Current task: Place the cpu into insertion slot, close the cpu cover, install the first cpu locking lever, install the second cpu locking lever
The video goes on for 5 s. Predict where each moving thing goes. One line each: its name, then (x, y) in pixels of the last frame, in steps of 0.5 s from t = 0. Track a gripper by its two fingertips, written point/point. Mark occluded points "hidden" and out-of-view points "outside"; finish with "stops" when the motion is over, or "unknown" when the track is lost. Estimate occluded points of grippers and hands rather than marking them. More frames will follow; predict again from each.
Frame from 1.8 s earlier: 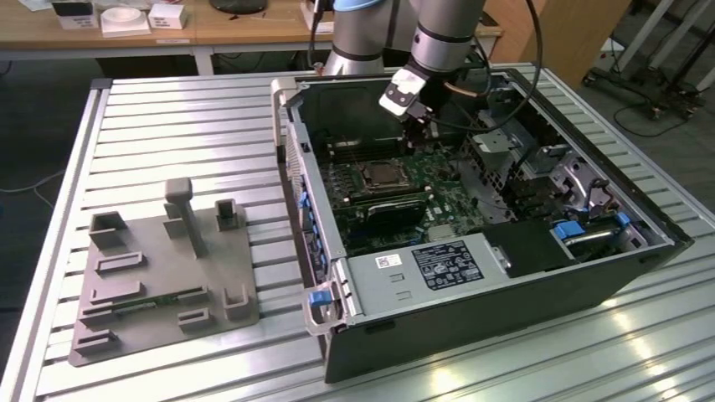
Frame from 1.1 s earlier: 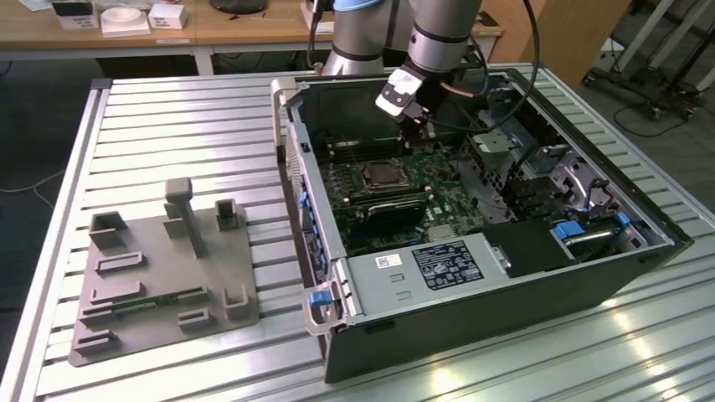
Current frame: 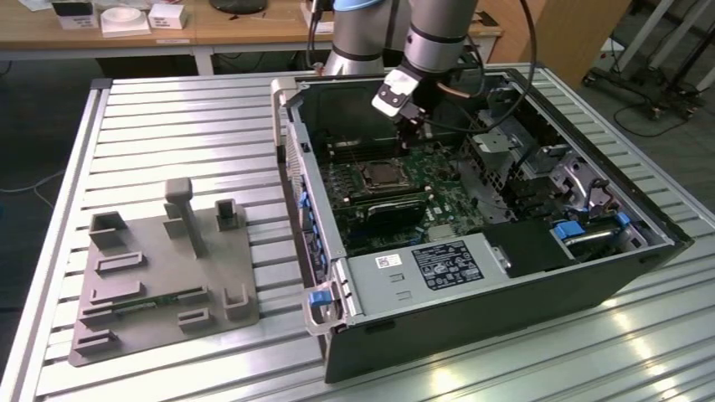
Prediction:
gripper: (403, 157)/(403, 157) (402, 157)/(402, 157) (402, 157)/(401, 157) (400, 158)/(400, 157) (400, 158)/(400, 158) (400, 158)/(399, 158) (395, 161)/(395, 160) (390, 164)/(390, 163) (385, 165)/(385, 165) (382, 166)/(382, 166) (379, 168)/(379, 168)

